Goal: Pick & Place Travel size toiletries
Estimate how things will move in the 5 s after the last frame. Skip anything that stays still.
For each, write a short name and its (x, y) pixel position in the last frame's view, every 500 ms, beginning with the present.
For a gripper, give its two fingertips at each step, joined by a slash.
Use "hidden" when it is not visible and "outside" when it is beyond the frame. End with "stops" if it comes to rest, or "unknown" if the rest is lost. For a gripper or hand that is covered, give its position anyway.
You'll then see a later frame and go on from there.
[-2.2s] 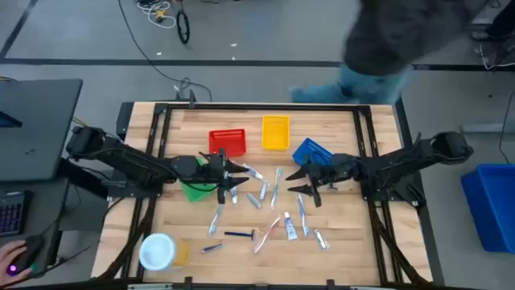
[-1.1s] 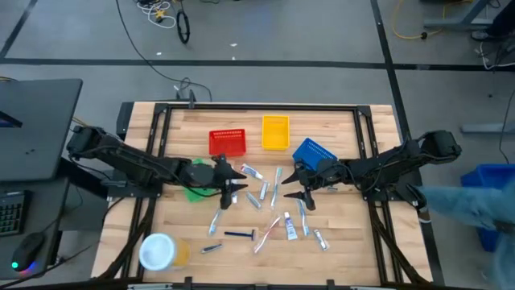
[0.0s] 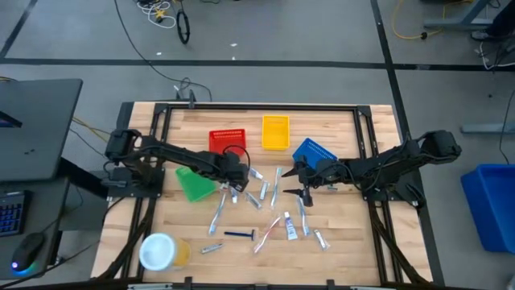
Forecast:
white toothpaste tube with red marking: (225, 176) (225, 176) (225, 176) (225, 176) (224, 176) (223, 176) hidden hidden hidden hidden (200, 184)
robot's left gripper: (228, 173)/(236, 178) (224, 173)/(233, 176) (223, 174)/(231, 177) (225, 175)/(229, 177) (225, 175)/(229, 177) (221, 172)/(224, 174) (209, 172)/(213, 173) (191, 181)/(195, 181) (193, 184)/(197, 185) (194, 180)/(199, 181) (199, 179)/(206, 182)

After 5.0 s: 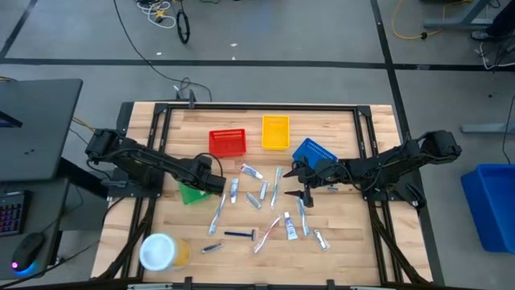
wrapped blue and white toothbrush: (216, 215) (216, 215) hidden hidden hidden hidden hidden (231, 170) (234, 145) (223, 132) (223, 127)
robot's left gripper: (199, 179)/(206, 182) (222, 191)/(228, 195) (218, 218)/(224, 223) (214, 218)/(220, 222) (210, 222)/(216, 226) (212, 223)/(213, 224) (214, 205)/(215, 206) (220, 172)/(222, 173) (217, 138)/(218, 139) (210, 115)/(211, 116) (215, 125)/(216, 126)
robot's right gripper: (285, 193)/(283, 178) (289, 204)/(287, 190) (289, 205)/(286, 190) (287, 202)/(285, 187) (286, 203)/(285, 188) (286, 203)/(284, 189) (286, 203)/(284, 189) (285, 202)/(284, 189) (285, 201)/(285, 190) (288, 213)/(288, 202) (288, 221)/(287, 211)

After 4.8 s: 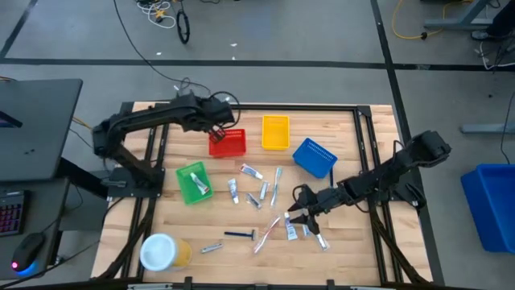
wrapped blue and white toothbrush: (220, 126) (228, 129) (232, 137) stops
robot's left gripper: (205, 118)/(206, 119) (224, 136)/(225, 136) (226, 142)/(227, 143) (225, 139)/(228, 142) (233, 140)/(236, 143) (242, 179)/(244, 184) stops
robot's right gripper: (289, 221)/(288, 212) (286, 218)/(285, 208) (285, 215)/(285, 205) (285, 216)/(285, 204) (285, 216)/(284, 204) (284, 211)/(284, 200) (283, 210)/(282, 195) (274, 208)/(272, 195) (263, 210)/(258, 197) (265, 206)/(258, 195) (266, 200)/(261, 192)

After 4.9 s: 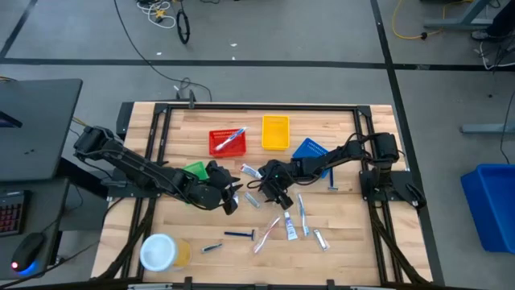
small gray wrapped packet: (264, 190) hidden (266, 179) (266, 178) (266, 179) (268, 184) hidden (275, 126) (276, 133) (277, 136) (278, 137)
robot's right gripper: (265, 200)/(259, 190) (265, 198)/(262, 192) (268, 191)/(261, 180) (270, 181)/(265, 171) (269, 181)/(266, 177) (269, 186)/(268, 184) (278, 153)/(278, 151) (276, 128)/(277, 127) (275, 136)/(278, 132) (280, 146)/(284, 139) (319, 179)/(323, 172)

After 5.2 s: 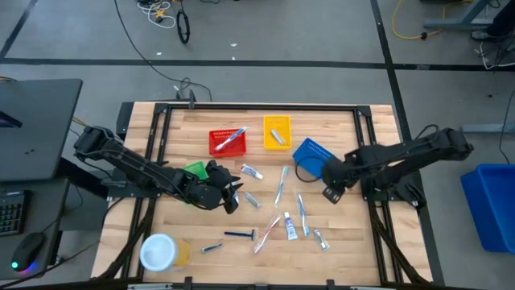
robot's right gripper: (333, 189)/(337, 183) (331, 186)/(338, 183) (329, 180)/(335, 178) (335, 178)/(336, 177) (344, 180)/(345, 180) (317, 165)/(317, 164) (311, 155)/(311, 154) (314, 159)/(316, 156) (300, 157)/(302, 151) (293, 181)/(294, 175) (286, 171)/(288, 166)

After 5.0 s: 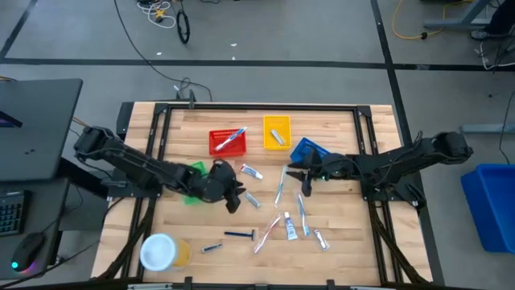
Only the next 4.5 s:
robot's left gripper: (243, 184)/(246, 189) (236, 182)/(242, 185) (229, 188)/(237, 189) (230, 188)/(237, 190) (243, 178)/(248, 183) (234, 176)/(240, 182) (232, 184)/(238, 189) (239, 185)/(240, 195) (242, 201)/(235, 211) (243, 201)/(235, 211)

